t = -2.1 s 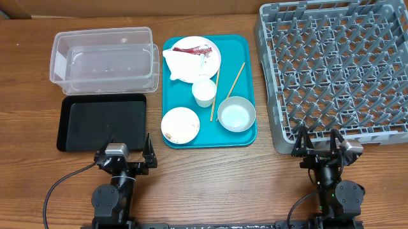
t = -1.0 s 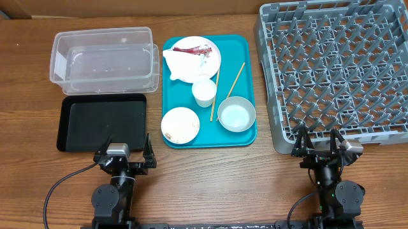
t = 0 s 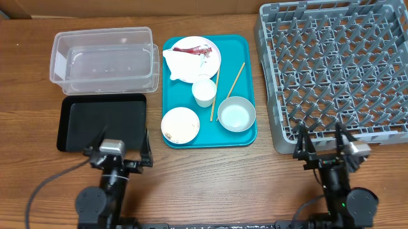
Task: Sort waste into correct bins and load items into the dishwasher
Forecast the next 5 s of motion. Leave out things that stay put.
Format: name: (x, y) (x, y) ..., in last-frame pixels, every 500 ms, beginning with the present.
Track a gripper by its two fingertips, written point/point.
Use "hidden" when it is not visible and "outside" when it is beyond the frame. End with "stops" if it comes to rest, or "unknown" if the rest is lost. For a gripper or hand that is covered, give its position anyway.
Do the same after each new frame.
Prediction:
crumpled white napkin: (183, 65) (183, 65) (183, 65) (183, 65) (183, 65) (184, 61) (187, 50) (159, 36) (119, 49) (115, 67) (115, 67)
red snack wrapper: (193, 50) (193, 50) (193, 50) (193, 50) (193, 50) (193, 50) hidden hidden (183, 42) stops
robot's left gripper: (107, 127)/(145, 130) (111, 71)/(151, 81) (162, 17)/(195, 32) (184, 40)/(209, 53) (182, 53)/(204, 68) (190, 62)/(193, 64) (188, 51)/(189, 51) (168, 29)/(168, 29) (102, 39)/(129, 36) (122, 19)/(154, 23) (176, 20)/(200, 36)
robot's right gripper: (301, 128)/(335, 123) (307, 115)/(344, 111) (295, 99)/(329, 96) (287, 107)/(318, 105) (287, 108)/(318, 105) (287, 108)/(318, 105) (287, 108)/(318, 105) (287, 109)/(318, 107) stops

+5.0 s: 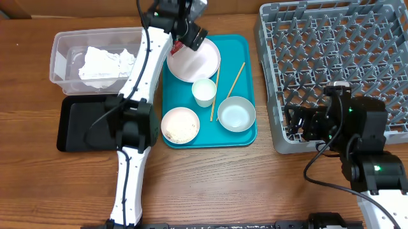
red snack wrapper: (183, 42) (183, 42) (183, 42) hidden hidden hidden hidden hidden (115, 64) (110, 64) (110, 64)
robot's left gripper: (176, 20)/(200, 36) (175, 31)/(197, 46) (177, 42)/(195, 54) (177, 47)/(194, 58) (178, 50)/(192, 59) (184, 55)/(184, 55) (177, 45)/(177, 45) (120, 45)/(120, 45) (109, 62)/(130, 44) (129, 49)/(161, 40) (181, 73)/(218, 82)

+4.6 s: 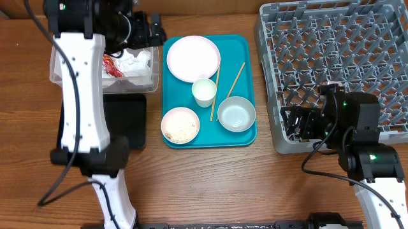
pale pink bowl: (180, 125) (180, 125) (180, 125) (180, 126) (181, 122) (165, 113) (138, 111) (123, 112) (113, 107) (108, 102) (105, 99)
white rice: (180, 128) (180, 128) (180, 128) (180, 129) (181, 125) (164, 116) (136, 116) (120, 122) (109, 127) (104, 130) (104, 130)
robot's left gripper: (133, 43)/(167, 37) (187, 93)/(220, 103) (194, 125)/(214, 133) (197, 137)/(199, 138) (195, 135)/(195, 135) (189, 118)/(189, 118) (153, 112)/(153, 112) (133, 109)/(133, 108) (113, 100)/(113, 100) (105, 94)/(105, 94) (100, 92)/(100, 92)

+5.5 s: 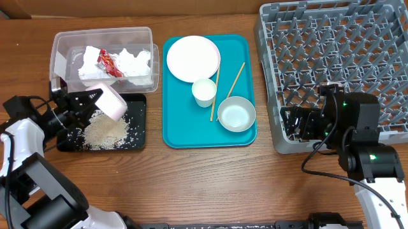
pale pink bowl: (108, 101) (143, 98) (178, 121) (182, 122) stops
white cup: (204, 92) (204, 92) (204, 92) (204, 92) (204, 92) (204, 92) (204, 92) (204, 92) (209, 88) (221, 75) (232, 69)
robot's left gripper: (102, 92)/(102, 92) (146, 91)/(146, 91) (195, 119)/(195, 119) (187, 119)/(192, 119) (183, 89)/(207, 94) (186, 91)/(207, 98) (187, 79)/(211, 86) (192, 94)/(198, 96) (197, 84)/(197, 84) (217, 78)/(217, 78) (238, 75)/(238, 75)
robot's right gripper: (282, 114)/(311, 113) (282, 114)/(311, 113) (282, 114)/(311, 113) (282, 114)/(311, 113) (281, 114)/(311, 113) (281, 114)/(310, 113) (278, 115)/(306, 113) (278, 115)/(306, 113) (275, 107)/(302, 104) (256, 94)/(268, 86) (243, 97)/(252, 84)

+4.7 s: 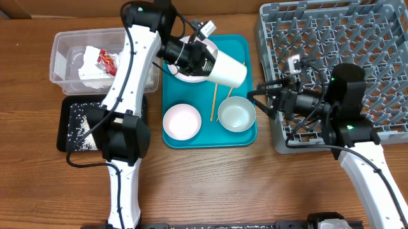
white cup: (226, 69) (237, 69) (229, 81) (221, 89) (225, 90) (227, 91) (225, 88) (224, 87) (237, 83) (253, 78) (270, 74)
robot's left gripper: (225, 73)/(225, 73) (238, 74)/(238, 74) (227, 83)/(227, 83) (224, 95)/(224, 95) (231, 94)/(231, 94) (231, 93)/(231, 93) (229, 89)/(229, 89) (229, 89)/(229, 89) (231, 90)/(231, 90) (231, 90)/(231, 90) (203, 75)/(204, 75)
robot's right gripper: (248, 98)/(257, 87) (244, 95)/(253, 81) (256, 95)/(262, 76) (257, 103)/(259, 78) (252, 95)/(255, 76) (249, 99)/(250, 77) (245, 106)/(244, 83) (241, 103)/(240, 85) (234, 103)/(235, 84) (235, 100)/(236, 84) (274, 80)/(280, 79)

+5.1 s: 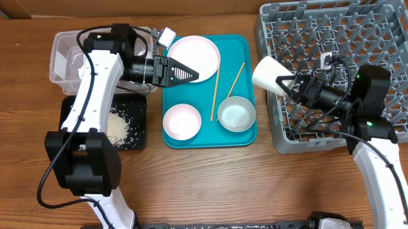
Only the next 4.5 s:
white cup: (273, 76) (303, 94) (309, 118) (301, 126) (298, 130) stops
robot's left gripper: (199, 76)/(199, 75) (189, 87)/(195, 87) (155, 75)/(174, 78) (147, 75)/(167, 77) (150, 75)/(172, 78) (150, 76)/(176, 78) (181, 87)/(204, 90) (197, 96)/(218, 101) (200, 97)/(221, 101) (200, 96)/(221, 100)
robot's right gripper: (277, 81)/(284, 82) (304, 98)/(321, 106) (308, 114)/(326, 122) (288, 117)/(314, 126) (282, 93)/(307, 101) (237, 95)/(260, 95) (241, 92)/(266, 94) (244, 92)/(268, 94) (244, 92)/(268, 95) (245, 96)/(269, 98)

